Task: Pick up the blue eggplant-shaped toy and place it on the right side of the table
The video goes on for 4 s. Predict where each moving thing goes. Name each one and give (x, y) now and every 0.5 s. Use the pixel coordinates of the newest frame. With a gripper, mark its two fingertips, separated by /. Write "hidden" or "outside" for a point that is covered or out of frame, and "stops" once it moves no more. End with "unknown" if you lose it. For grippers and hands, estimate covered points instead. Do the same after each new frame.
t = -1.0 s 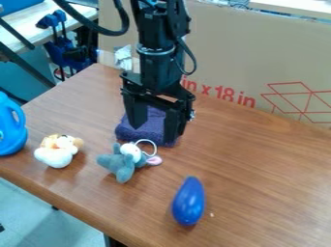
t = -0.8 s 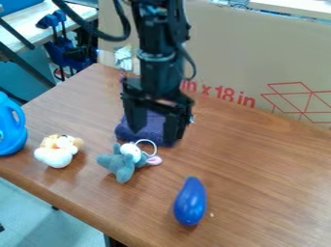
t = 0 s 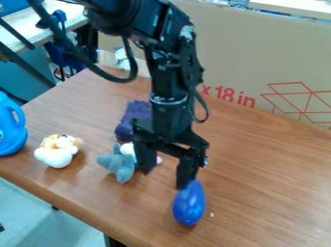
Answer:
blue eggplant-shaped toy: (189, 203) (189, 203) (179, 198) (180, 196) (247, 165) (268, 168) (280, 170) (276, 171) (272, 172)
black robot gripper: (146, 174)/(180, 188) (161, 191)/(196, 205) (158, 206)/(192, 220) (161, 204)/(191, 218) (227, 171)/(254, 189) (248, 174)/(278, 191) (257, 171)/(288, 188) (245, 160)/(280, 176) (234, 150)/(271, 165)

